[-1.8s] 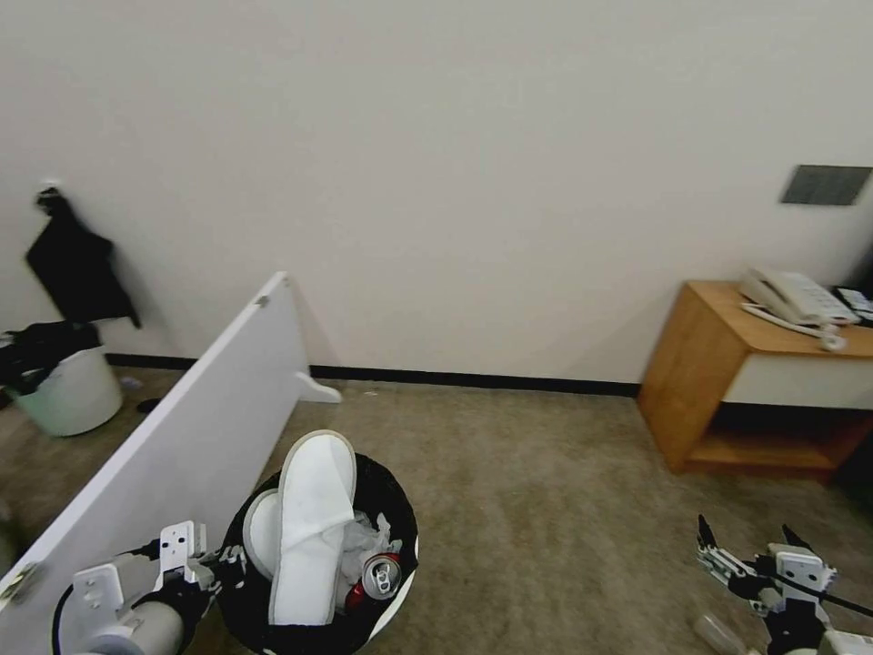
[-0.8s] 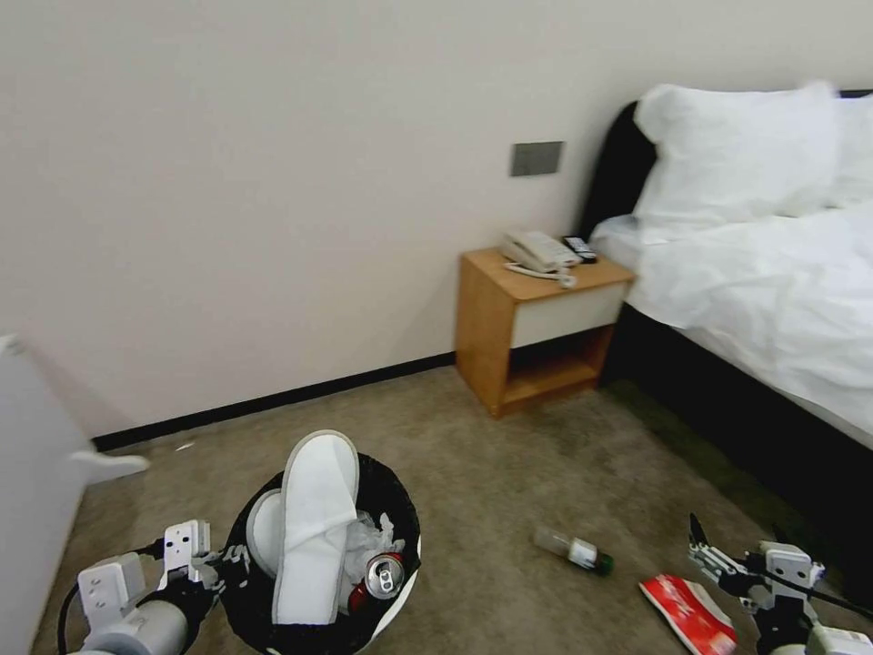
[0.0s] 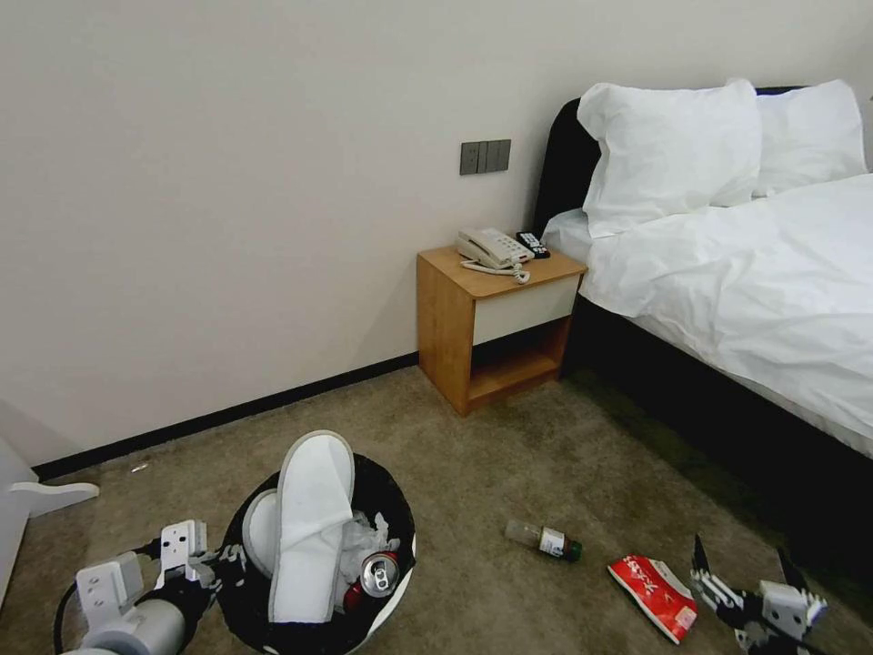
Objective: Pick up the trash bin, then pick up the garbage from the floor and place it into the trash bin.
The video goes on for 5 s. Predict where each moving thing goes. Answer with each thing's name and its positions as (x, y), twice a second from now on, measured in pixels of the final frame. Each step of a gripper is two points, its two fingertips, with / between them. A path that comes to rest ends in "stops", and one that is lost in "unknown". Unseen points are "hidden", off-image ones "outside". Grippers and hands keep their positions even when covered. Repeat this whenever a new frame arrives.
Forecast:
red and white snack bag: (655, 596) (651, 593) (626, 580) (595, 564) (595, 565) (598, 575) (602, 588) (606, 601) (610, 611) stops
clear plastic bottle with green cap: (543, 539) (540, 538) (518, 533) (491, 527) (490, 528) (491, 537) (492, 549) (494, 561) (495, 570) stops
robot's right gripper: (782, 558)/(698, 542) (778, 598)/(694, 577) (780, 604)/(696, 583) (766, 608)/(684, 590) (758, 609)/(678, 593) (754, 607)/(675, 591) (752, 607)/(673, 591) (752, 606)/(674, 590) (743, 600)/(666, 589) (686, 601)/(628, 608) (670, 592)/(621, 606)

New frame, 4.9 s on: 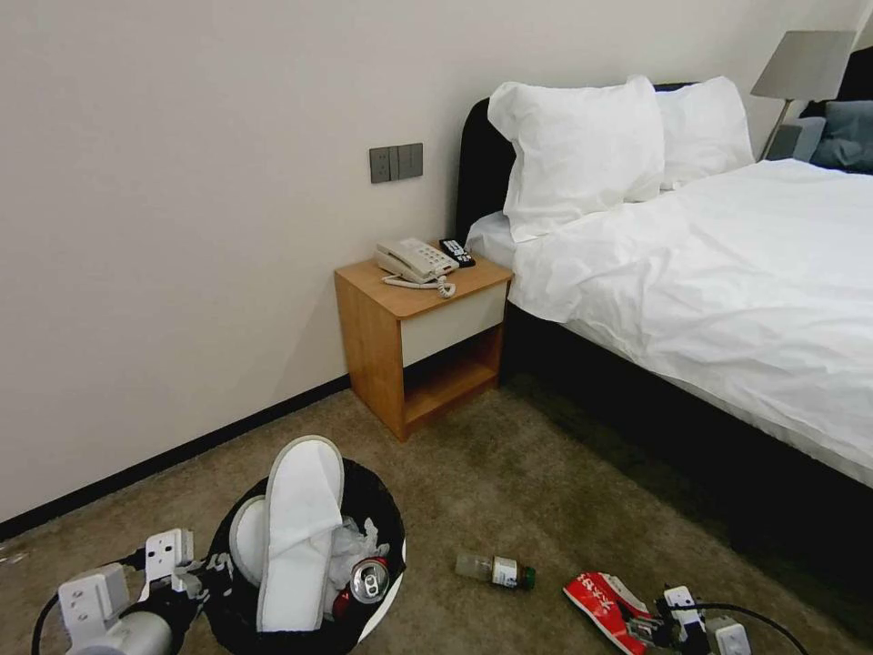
red and white snack bag: (610, 611) (610, 611) (610, 611) (612, 613) (620, 615) (616, 549) (608, 467) (467, 378) (323, 390) (294, 473) (322, 507)
robot's right gripper: (671, 592)/(620, 605) (659, 594)/(611, 608) (639, 589)/(594, 602) (632, 597)/(610, 603) (626, 600)/(626, 600) (637, 577)/(637, 577) (619, 451)/(619, 451) (473, 355)/(472, 356) (325, 378)/(325, 378) (309, 463)/(309, 463) (339, 498)/(339, 498)

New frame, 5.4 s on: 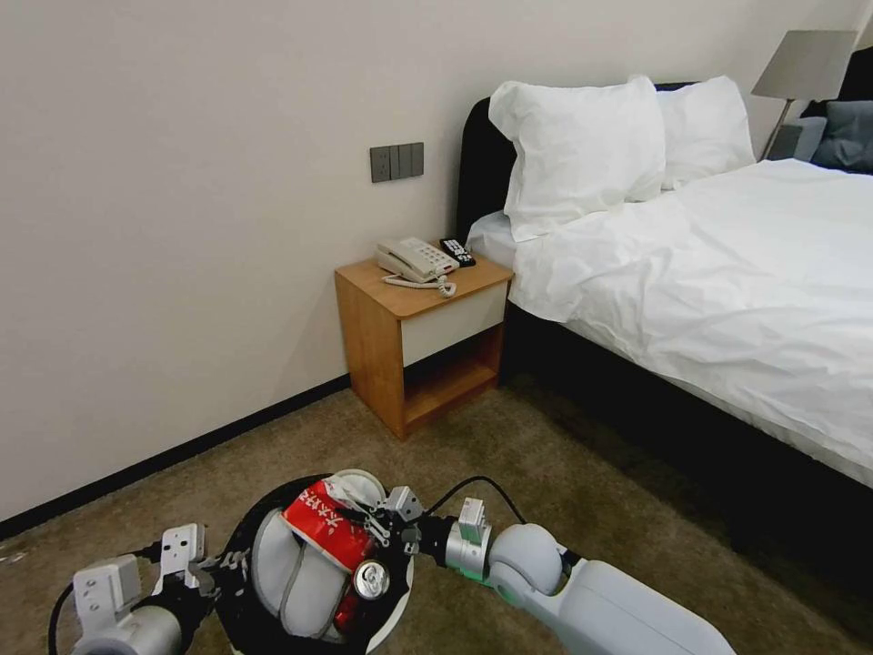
robot's left gripper: (246, 542)/(248, 541) (248, 540)/(249, 540) (247, 541)/(249, 541) (247, 543)/(249, 542) (243, 545)/(244, 545) (237, 546)/(239, 546) (234, 543)/(235, 543) stops
robot's right gripper: (342, 514)/(342, 514) (342, 529)/(340, 534) (340, 506)/(320, 546) (348, 478)/(316, 546) (369, 437)/(336, 508) (450, 387)/(411, 436) (519, 387)/(477, 419) (583, 447)/(534, 460) (653, 492)/(592, 497) (652, 500)/(591, 506) (648, 502)/(588, 509)

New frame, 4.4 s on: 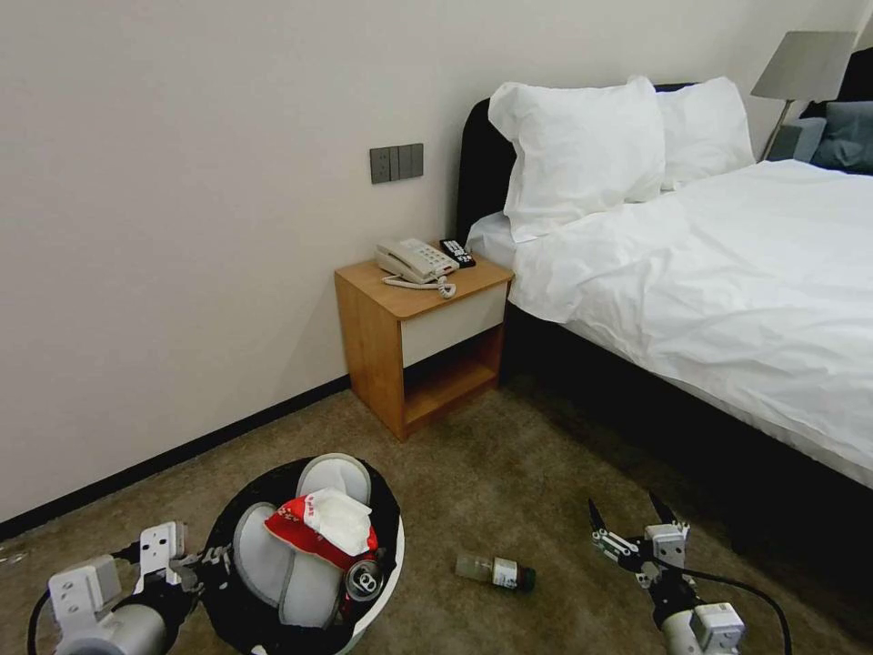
clear plastic bottle with green cap: (495, 570) (497, 581) (498, 591) (499, 602) (501, 606) (501, 606) (501, 606) (501, 606) (500, 605) (500, 600) (499, 595)
robot's right gripper: (653, 500)/(592, 506) (648, 503)/(588, 509) (648, 502)/(588, 509) (646, 504)/(587, 511) (608, 514)/(562, 540) (560, 541)/(531, 581) (527, 556)/(503, 602) (513, 580)/(492, 627) (514, 586)/(494, 632) (518, 597)/(507, 621) (517, 600)/(510, 616)

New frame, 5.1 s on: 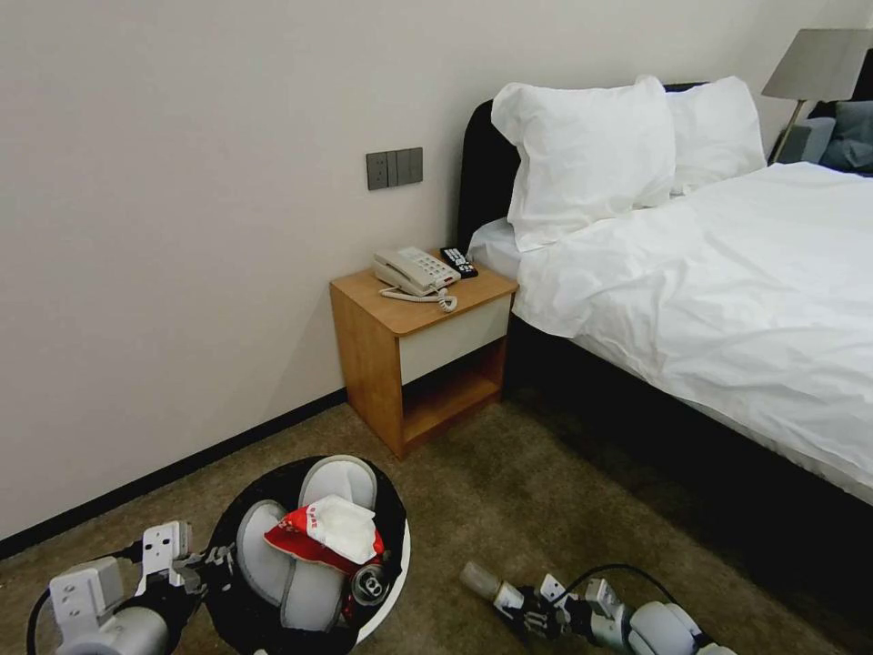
red and white snack bag: (327, 534) (329, 538) (330, 542) (331, 543) (331, 542) (329, 542) (326, 557) (328, 564) stops
clear plastic bottle with green cap: (499, 594) (465, 487) (420, 400) (342, 398) (305, 444) (314, 481) (324, 506) (327, 522) (324, 531) stops
robot's right gripper: (517, 595)/(509, 611) (500, 466)/(489, 479) (440, 406)/(428, 425) (356, 411)/(346, 435) (320, 452)/(309, 477) (342, 491)/(332, 514) (352, 518)/(341, 542) (362, 516)/(343, 560) (363, 493)/(335, 565) (368, 463)/(341, 543) (466, 347)/(423, 397)

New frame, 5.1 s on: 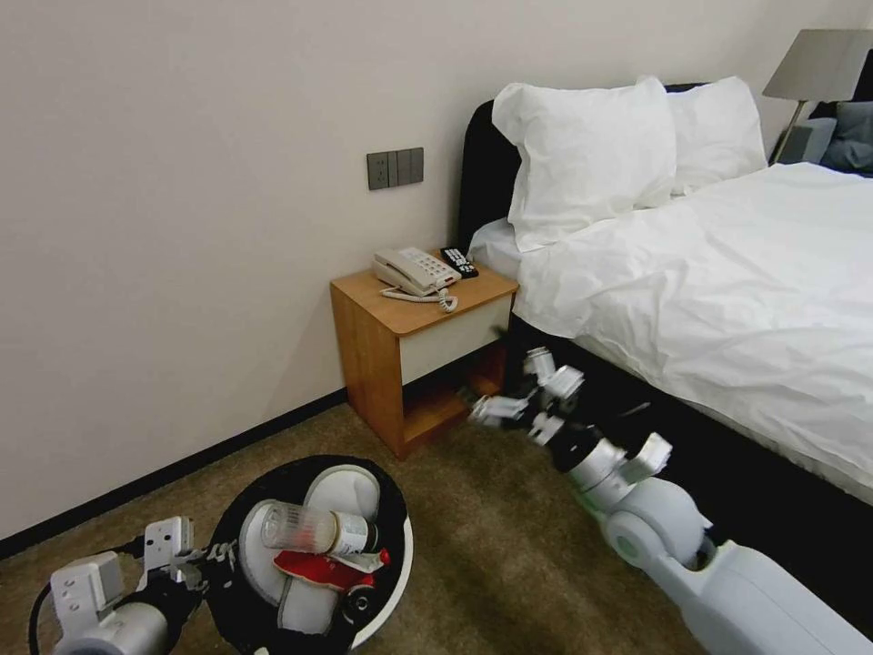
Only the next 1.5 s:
robot's left gripper: (234, 536)/(236, 535) (230, 527)/(231, 526) (225, 524)/(227, 524) (218, 524)/(220, 523)
robot's right gripper: (505, 330)/(456, 367) (655, 374)/(589, 387) (727, 430)/(643, 440) (738, 453)/(648, 455)

